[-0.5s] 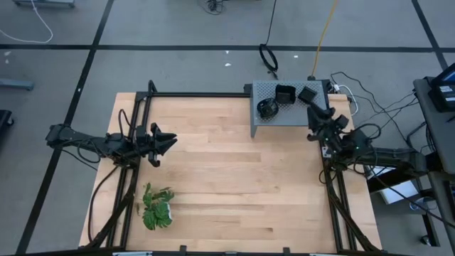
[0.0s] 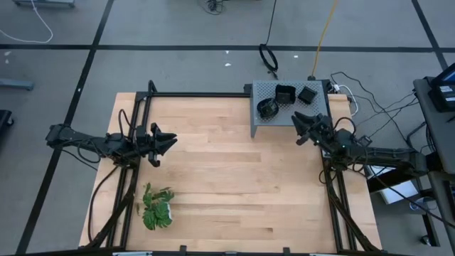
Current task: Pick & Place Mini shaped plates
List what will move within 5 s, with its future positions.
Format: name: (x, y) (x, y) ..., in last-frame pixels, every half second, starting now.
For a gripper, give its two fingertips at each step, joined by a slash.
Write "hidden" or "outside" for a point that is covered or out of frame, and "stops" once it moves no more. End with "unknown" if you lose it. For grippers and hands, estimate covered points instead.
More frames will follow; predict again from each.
robot's left gripper: (178, 136)/(178, 141) (178, 136)/(178, 140) (177, 123)/(179, 127) (165, 111)/(168, 113) (156, 103)/(159, 105) stops
robot's right gripper: (290, 119)/(292, 116) (288, 122)/(291, 119) (288, 122)/(291, 118) (288, 122)/(291, 119) (287, 125)/(290, 121) stops

